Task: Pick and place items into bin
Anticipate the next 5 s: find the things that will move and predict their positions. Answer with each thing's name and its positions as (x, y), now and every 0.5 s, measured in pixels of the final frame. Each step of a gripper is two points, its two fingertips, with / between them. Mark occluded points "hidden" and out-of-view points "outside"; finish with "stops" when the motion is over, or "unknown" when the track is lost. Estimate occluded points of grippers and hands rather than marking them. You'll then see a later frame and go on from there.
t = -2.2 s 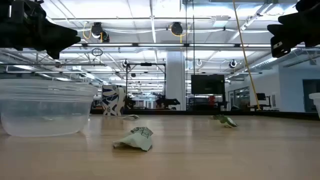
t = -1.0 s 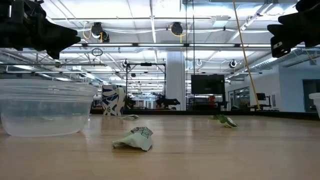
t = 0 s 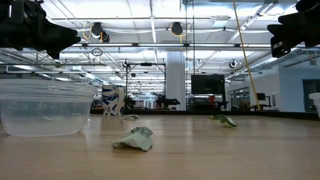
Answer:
robot's left gripper: (80, 38)/(77, 32) (80, 38)/(77, 32) (80, 38)/(77, 32) (80, 38)/(77, 32) (80, 38)/(77, 32) (80, 38)/(77, 32) (81, 37)/(78, 32) (81, 41)/(81, 36) (81, 45)/(82, 40) (79, 67)/(83, 62) (67, 75)/(74, 73)
robot's right gripper: (283, 34)/(274, 40) (283, 34)/(274, 40) (283, 34)/(274, 40) (283, 34)/(274, 40) (283, 34)/(274, 40) (283, 35)/(274, 40) (283, 34)/(274, 39) (283, 36)/(274, 40) (274, 40)/(267, 41) (254, 30)/(253, 32) (239, 30)/(238, 30)

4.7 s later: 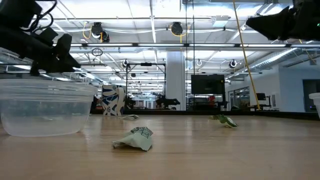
printed paper scrap: (51, 118) (51, 118) (54, 118) (67, 117) (73, 117) (78, 109) (92, 70) (90, 52) (69, 68) (45, 110) (47, 119)
robot's left gripper: (75, 69)/(81, 66) (64, 86)/(71, 84) (71, 103)/(78, 101) (73, 113)/(81, 111) (74, 116)/(77, 115) (83, 109)/(83, 109) (91, 74)/(91, 74) (92, 44)/(92, 44) (65, 63)/(65, 63) (39, 111)/(39, 111) (50, 114)/(50, 114)
robot's right gripper: (251, 25)/(250, 27) (228, 33)/(228, 34) (212, 40)/(213, 39) (211, 46)/(212, 44) (212, 51)/(212, 50) (212, 51)/(212, 50) (212, 51)/(212, 50) (212, 51)/(212, 50) (212, 54)/(213, 53) (213, 57)/(214, 56) (213, 58)/(214, 57)

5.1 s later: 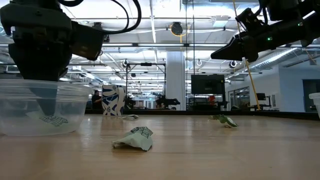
small yellowish scrap: (214, 118) (214, 118) (214, 118) (214, 118) (214, 118) (214, 118) (213, 114) (209, 97) (227, 71) hidden hidden
robot's left gripper: (49, 115)/(49, 114) (59, 95)/(60, 89) (119, 29)/(120, 23) (123, 30)/(125, 26) (125, 33)/(127, 30) stops
robot's right gripper: (213, 58)/(214, 57) (214, 61)/(215, 60) (219, 75)/(219, 72) (222, 109)/(220, 103) (218, 122)/(216, 114) (219, 127)/(218, 121) (220, 125)/(220, 124) (212, 111)/(213, 111) (231, 67)/(231, 67) outside outside

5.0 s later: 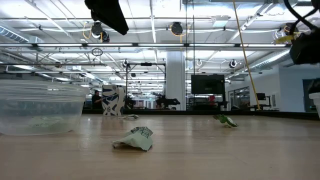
crumpled pale paper scrap: (129, 117) (129, 117) (129, 117) (129, 117) (129, 117) (129, 117) (130, 117) (131, 117) (133, 117) (132, 98) (98, 56)
translucent white plastic tub: (317, 104) (318, 97) (318, 101) stops
robot's left gripper: (126, 33)/(128, 30) (126, 33)/(128, 30) (126, 33)/(128, 30) (122, 51)/(125, 49) (132, 85)/(134, 83) (126, 109)/(129, 110) (124, 113)/(127, 115) (128, 110)/(131, 112) (128, 119)/(131, 122) (130, 112)/(130, 112) (90, 49)/(90, 49)
robot's right gripper: outside outside outside (253, 37)/(250, 39) (226, 48)/(226, 49) (220, 75)/(221, 75) (219, 80)/(220, 80) stops

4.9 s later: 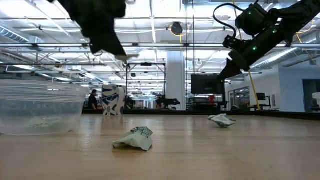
crumpled pale paper scrap: (126, 58) (51, 68) (40, 113) (40, 118) stops
robot's left gripper: (121, 57)/(121, 57) (41, 74)/(41, 74) (48, 105)/(47, 104) (53, 101)/(52, 98) (93, 30)/(92, 29) (108, 5)/(107, 3) (96, 31)/(95, 30) (94, 34)/(94, 34) stops
robot's right gripper: (220, 81)/(220, 81) (219, 80)/(220, 80) (215, 76)/(215, 76) (205, 66)/(204, 67) (214, 69)/(211, 70) (228, 99)/(225, 100) (225, 120)/(223, 120) (225, 121)/(222, 121) (229, 122)/(222, 120) (231, 123)/(220, 121) (226, 133)/(217, 130)

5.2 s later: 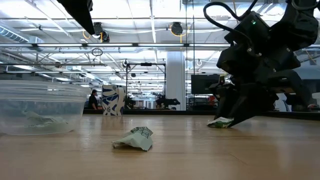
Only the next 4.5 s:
crumpled green wrapper: (221, 123) (226, 103) (231, 83) (298, 63) hidden hidden hidden hidden hidden hidden
robot's left gripper: (94, 34)/(94, 34) (94, 34)/(94, 34) (94, 34)/(94, 34) (95, 34)/(95, 33) (98, 34)/(98, 33) (98, 34)/(98, 33) (98, 34)/(98, 33) (57, 75)/(58, 75) (38, 110)/(38, 110) (47, 109)/(43, 110)
robot's right gripper: (227, 135)/(218, 133) (225, 133)/(217, 131) (219, 114)/(219, 114) (300, 70)/(300, 71) outside outside outside outside/(318, 63) (254, 27)/(249, 28) (228, 22)/(226, 22)

